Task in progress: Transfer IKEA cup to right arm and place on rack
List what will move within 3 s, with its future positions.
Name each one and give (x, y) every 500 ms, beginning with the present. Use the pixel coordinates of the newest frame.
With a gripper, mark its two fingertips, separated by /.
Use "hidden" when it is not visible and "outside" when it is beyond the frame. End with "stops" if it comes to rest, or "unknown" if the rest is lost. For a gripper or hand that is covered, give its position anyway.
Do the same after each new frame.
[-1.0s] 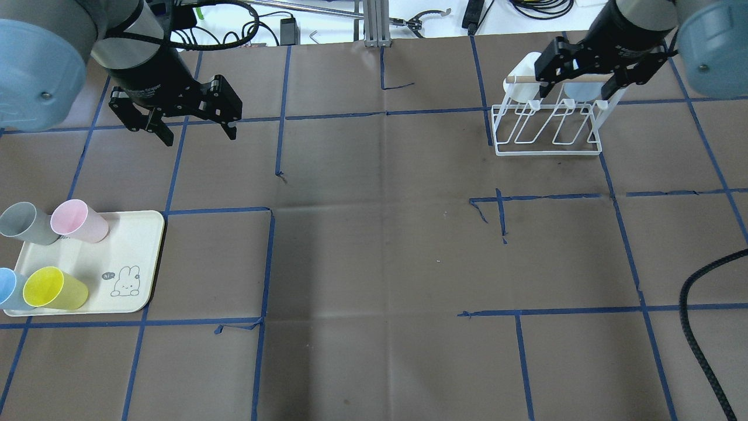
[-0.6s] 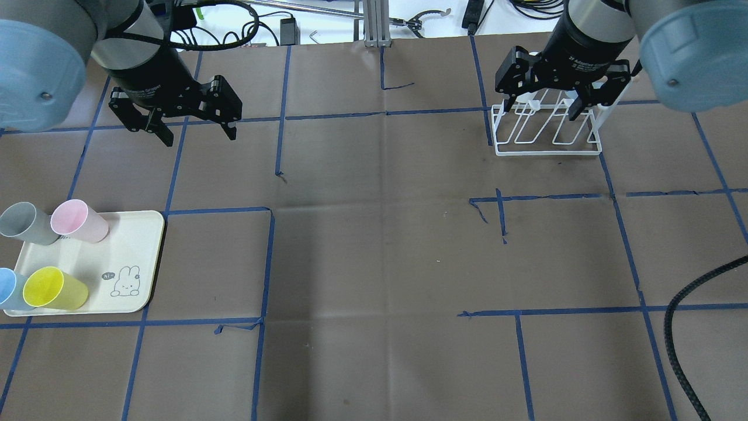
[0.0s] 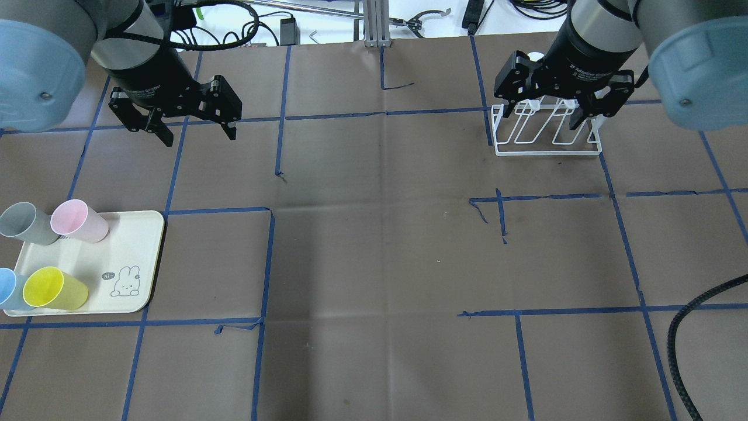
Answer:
robot's right gripper: (507, 114)/(568, 125) (509, 112)/(570, 124) (510, 122)/(571, 134) (512, 129)/(573, 137) stops

